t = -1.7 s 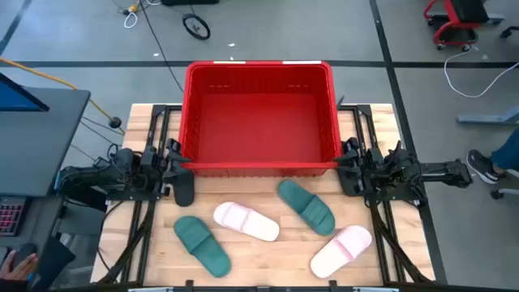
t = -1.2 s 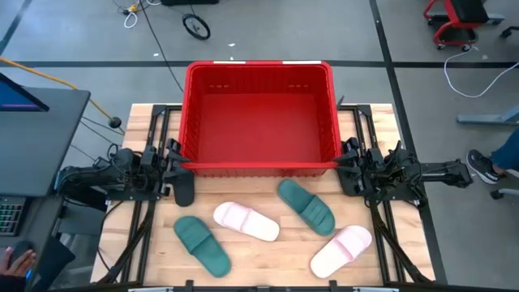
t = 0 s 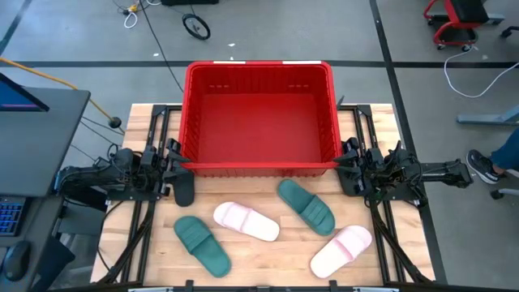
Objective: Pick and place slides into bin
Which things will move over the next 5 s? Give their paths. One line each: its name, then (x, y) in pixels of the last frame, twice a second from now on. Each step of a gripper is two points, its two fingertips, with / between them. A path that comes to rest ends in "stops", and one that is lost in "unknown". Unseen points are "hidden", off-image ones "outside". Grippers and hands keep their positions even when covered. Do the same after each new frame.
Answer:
black slide: (349, 169) (349, 169) (349, 169) (349, 169) (349, 169) (349, 169) (349, 169) (348, 172) (348, 180) (347, 189) (330, 204)
robot's left gripper: (192, 162)/(189, 172) (182, 163)/(175, 172) (114, 140)/(102, 152) (126, 120)/(119, 131) (154, 117)/(149, 127) (159, 118)/(154, 128) (160, 120)/(154, 130) (164, 122)/(159, 132) stops
robot's right gripper: (335, 167)/(333, 160) (335, 167)/(333, 160) (334, 167)/(333, 160) (360, 154)/(357, 146) (336, 185)/(330, 178) (340, 238)/(338, 232) (356, 224)/(356, 213) (354, 198)/(356, 185) (352, 199)/(354, 189) (350, 207)/(350, 206) (340, 238)/(340, 237)

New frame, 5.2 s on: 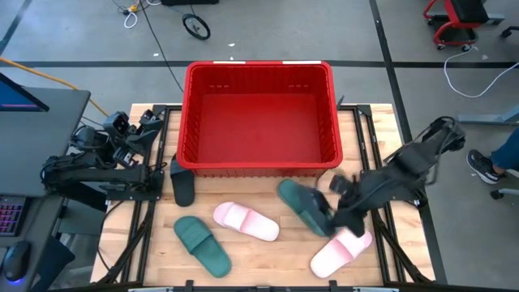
black slide: (316, 208) (294, 93) (297, 98) (301, 102) (303, 110) (304, 114) stops
robot's left gripper: (164, 122)/(158, 132) (164, 122)/(158, 131) (164, 122)/(158, 131) (164, 123)/(158, 132) (164, 123)/(158, 132) (164, 123)/(158, 132) (165, 123)/(158, 132) (171, 145)/(161, 153) (190, 197)/(188, 203) (181, 218)/(184, 227) (183, 202)/(187, 210)
robot's right gripper: (326, 224)/(326, 224) (296, 130)/(297, 129) (299, 115)/(300, 115) (303, 129)/(304, 129) (308, 138)/(308, 137) (311, 136)/(311, 133) (309, 134)/(311, 129) (307, 131)/(309, 126) (313, 130)/(316, 125) (303, 139)/(306, 133) (300, 141)/(303, 136)

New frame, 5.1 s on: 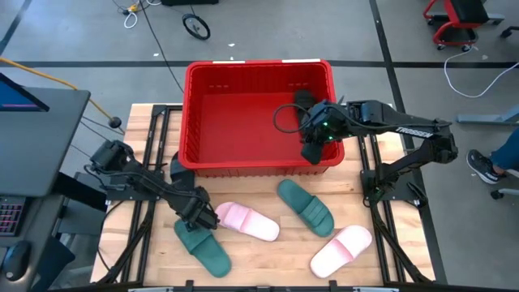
black slide: (182, 178) (182, 178) (187, 191) (204, 202) (229, 222) (228, 225) (227, 228) (226, 229) (225, 231) (241, 194) (268, 133)
green slide: (202, 246) (202, 246) (206, 252) stops
pink slide: (246, 221) (246, 221) (246, 221) (246, 221) (249, 222) (249, 222) (249, 222) (251, 223) (255, 224) (259, 225) (263, 227)
robot's left gripper: (183, 202)/(187, 210) (188, 203)/(189, 206) (193, 217)/(193, 217) (207, 221)/(207, 221) (236, 181)/(236, 181) (230, 190)/(231, 195) (222, 225)/(231, 234) (210, 224)/(219, 231) (206, 218)/(210, 221) (245, 217)/(246, 217) (259, 116)/(259, 117)
robot's right gripper: (300, 141)/(303, 136) (300, 141)/(303, 136) (300, 141)/(303, 136) (301, 142)/(303, 136) (301, 145)/(304, 139) (304, 159)/(305, 152) (305, 159)/(305, 151) (305, 159)/(305, 151) (304, 159)/(305, 151) (306, 154)/(306, 147) (324, 172)/(325, 165)

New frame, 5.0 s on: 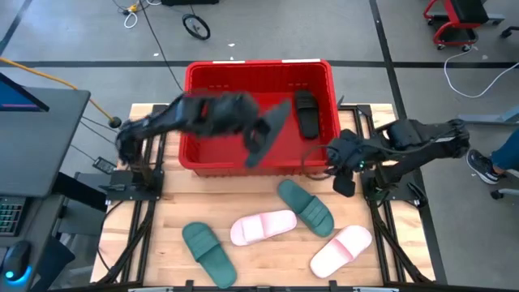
black slide: (268, 133) (273, 124) (278, 117) (280, 113) (283, 111) (284, 116) stops
green slide: (307, 208) (307, 208) (307, 208) (307, 208) (307, 208) (307, 208) (307, 208) (307, 208) (306, 208) (301, 202) (297, 198)
robot's left gripper: (259, 116)/(259, 117) (262, 103)/(263, 103) (269, 111)/(270, 113) (272, 100)/(277, 106) (280, 93)/(288, 99) (284, 86)/(292, 92) (294, 83)/(301, 90) (295, 123)/(299, 132) (296, 131)/(301, 140) stops
robot's right gripper: (324, 172)/(325, 165) (321, 164)/(324, 158) (320, 161)/(323, 155) (320, 161)/(323, 154) (320, 161)/(323, 154) (322, 169)/(324, 162) (324, 223)/(323, 215) (334, 225)/(331, 217) (325, 225)/(319, 214) (314, 217)/(311, 207) (306, 204)/(305, 196)

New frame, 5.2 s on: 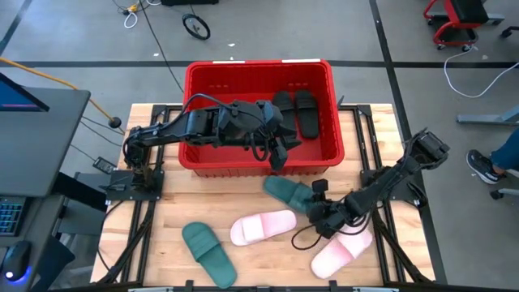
green slide: (295, 196) (309, 214) (313, 195) (313, 166) (312, 167) (311, 165) (288, 139) (246, 104) (219, 109) (213, 118) (214, 121)
robot's left gripper: (296, 132)/(301, 141) (298, 131)/(302, 139) (302, 152)/(304, 163) (299, 163)/(300, 179) (292, 156)/(294, 173) (292, 162)/(292, 167) (268, 142)/(269, 147) (237, 103)/(239, 107) (210, 112)/(213, 115) (211, 114)/(222, 120) (220, 110)/(230, 115)
robot's right gripper: (305, 205)/(305, 201) (324, 216)/(324, 215) (338, 179)/(338, 178) (325, 161)/(325, 160) (324, 162)/(324, 161) (324, 159)/(324, 156) (323, 164)/(325, 150) stops

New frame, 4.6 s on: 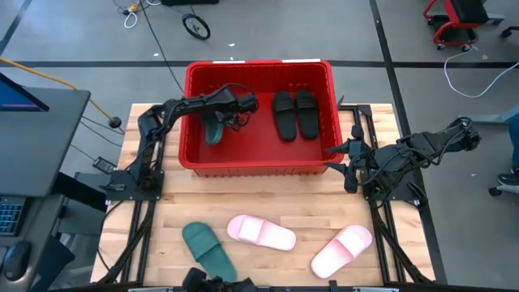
robot's left gripper: (212, 112)/(223, 118) (221, 113)/(231, 117) (221, 114)/(231, 119) (218, 111)/(227, 116) (221, 110)/(230, 116) (256, 123)/(263, 127) (248, 223)/(251, 229) (218, 249)/(224, 260) (219, 245)/(225, 253) (219, 252)/(224, 259) (214, 257)/(220, 263)
robot's right gripper: (323, 163)/(325, 151) (323, 165)/(325, 154) (323, 169)/(324, 158) (323, 170)/(324, 159) (324, 170)/(324, 160) (326, 176)/(325, 165) (318, 186)/(318, 176) stops

